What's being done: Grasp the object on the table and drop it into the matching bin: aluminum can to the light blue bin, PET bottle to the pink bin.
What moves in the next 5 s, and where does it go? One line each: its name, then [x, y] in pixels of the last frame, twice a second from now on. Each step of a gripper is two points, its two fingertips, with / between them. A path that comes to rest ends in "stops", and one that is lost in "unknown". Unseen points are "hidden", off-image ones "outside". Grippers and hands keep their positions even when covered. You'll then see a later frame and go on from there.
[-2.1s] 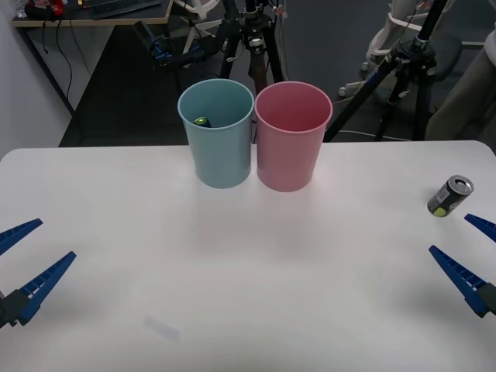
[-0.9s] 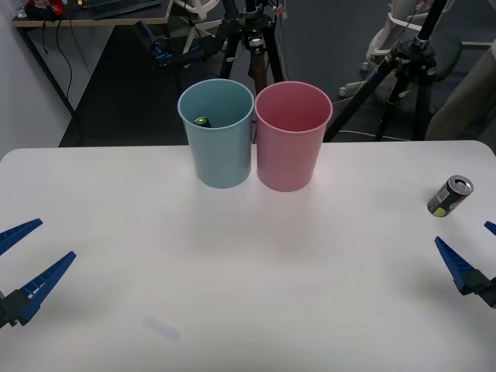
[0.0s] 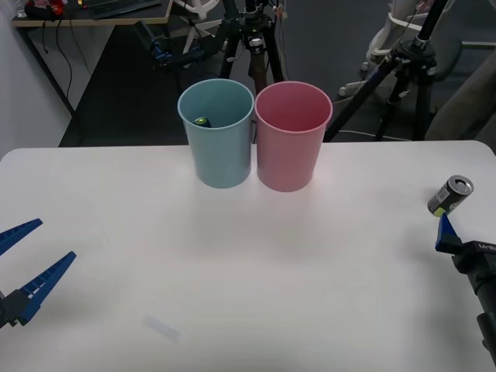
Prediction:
black and green aluminum can: [450, 196] [450, 196] [450, 196] [450, 196] [450, 196] [450, 196] [450, 196] [450, 196] [449, 191] [450, 183] [452, 174]
robot's right gripper: [447, 217]/outside [438, 211]/[488, 223] [429, 199]/[476, 211] [429, 188]/[474, 201] [428, 184]/[473, 196] [427, 181]/[472, 193] [429, 181]/[474, 192] [444, 185]/[458, 188] [448, 186]/[451, 187] [450, 172]/[453, 172] [447, 162]/[450, 162]

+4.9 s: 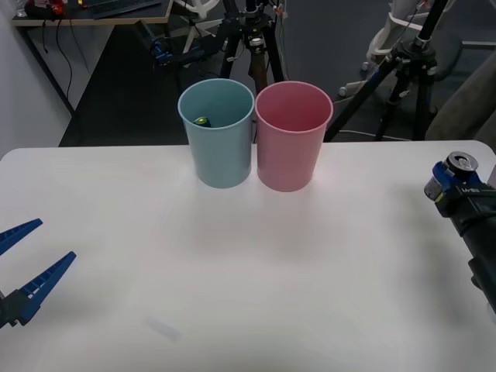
black and green aluminum can: [451, 177] [459, 157] [447, 122] [379, 89] [298, 70] [253, 56] [237, 52] [223, 49] [219, 60] [234, 118] [234, 118]
robot's right gripper: [447, 163]/[450, 163] [451, 148]/[455, 147] [446, 102]/[449, 101] [363, 69]/[366, 67] [280, 54]/[283, 52] [239, 40]/[242, 39] [224, 33]/[227, 32] [211, 35]/[214, 34] [195, 42]/[219, 33] [183, 44]/[228, 28] [200, 51]/[245, 33]

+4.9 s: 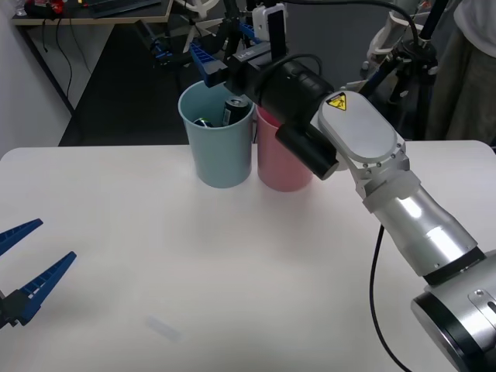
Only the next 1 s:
robot's right gripper: [195, 46]/[240, 30] [257, 102]/[297, 81] [340, 160]/[374, 132]

